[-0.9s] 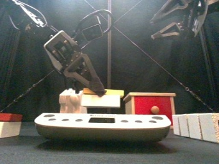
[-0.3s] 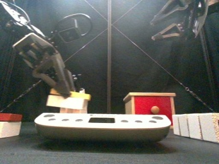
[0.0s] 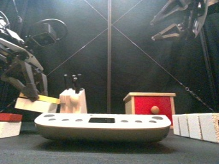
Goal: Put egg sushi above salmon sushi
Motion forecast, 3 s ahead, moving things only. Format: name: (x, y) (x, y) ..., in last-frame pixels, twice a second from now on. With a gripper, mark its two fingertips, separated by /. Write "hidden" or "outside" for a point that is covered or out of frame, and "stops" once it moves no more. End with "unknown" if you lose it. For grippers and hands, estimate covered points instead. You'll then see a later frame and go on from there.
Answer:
egg sushi with yellow top: (37, 103) (29, 112) (26, 119) (26, 121) (27, 123) stops
robot's left gripper: (47, 90)/(33, 84) (39, 96)/(25, 91) (37, 105)/(23, 102) (37, 105)/(23, 102) (38, 109)/(26, 107) (39, 109)/(27, 107) (44, 106)/(32, 102)

